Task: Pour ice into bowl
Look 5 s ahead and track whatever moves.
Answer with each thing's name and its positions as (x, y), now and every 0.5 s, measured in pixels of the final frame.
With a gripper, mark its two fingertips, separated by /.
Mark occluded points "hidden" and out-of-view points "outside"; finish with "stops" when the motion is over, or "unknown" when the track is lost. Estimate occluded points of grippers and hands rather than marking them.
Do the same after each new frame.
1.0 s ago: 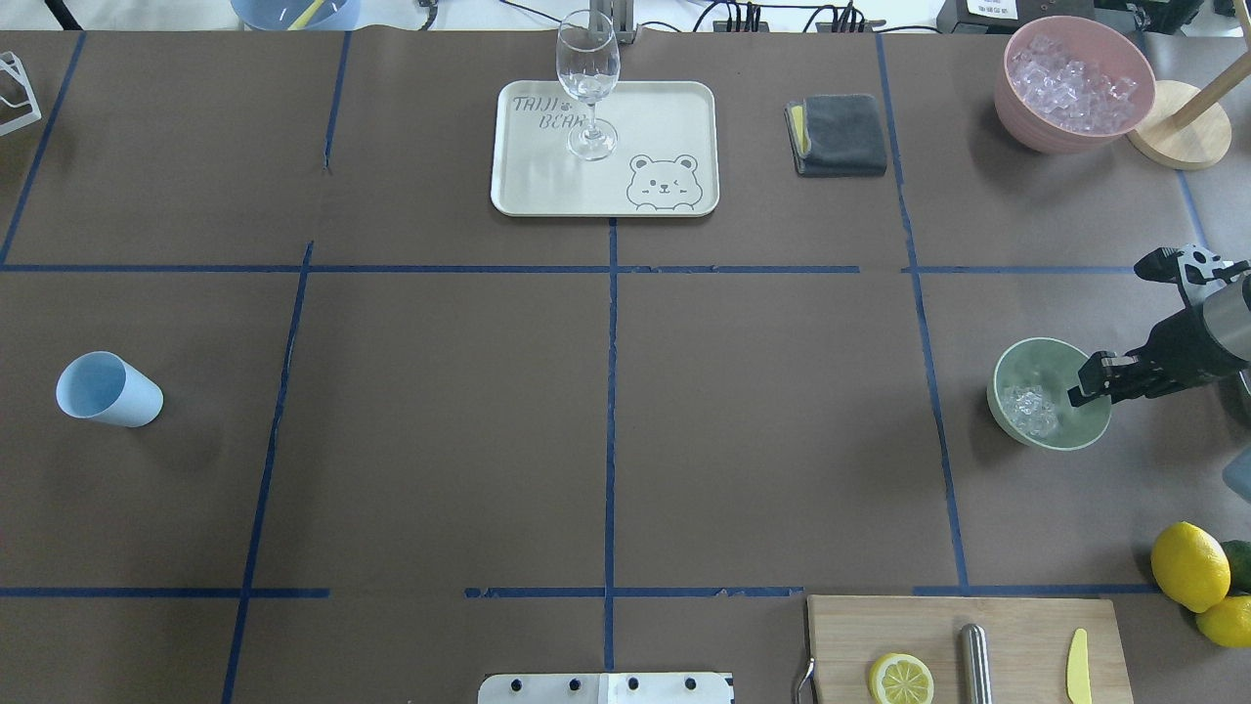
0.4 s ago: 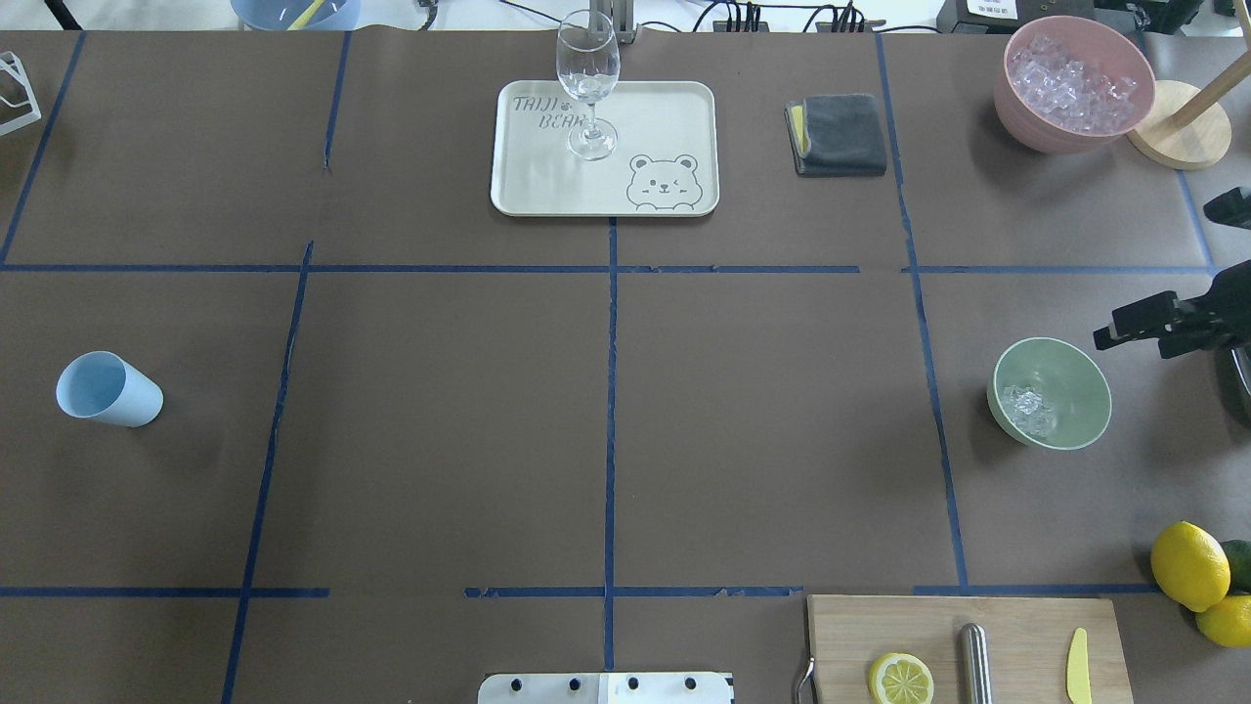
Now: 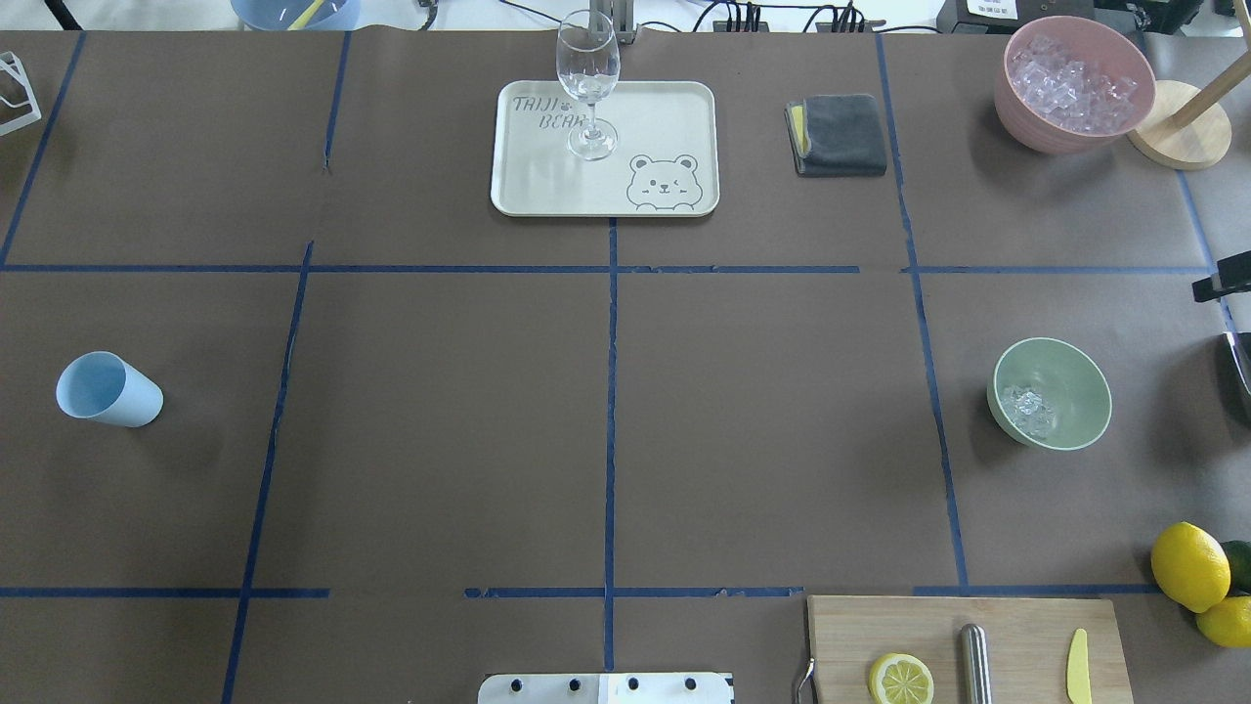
robot's right gripper: (1196, 293)/outside outside outside outside outside outside outside stops

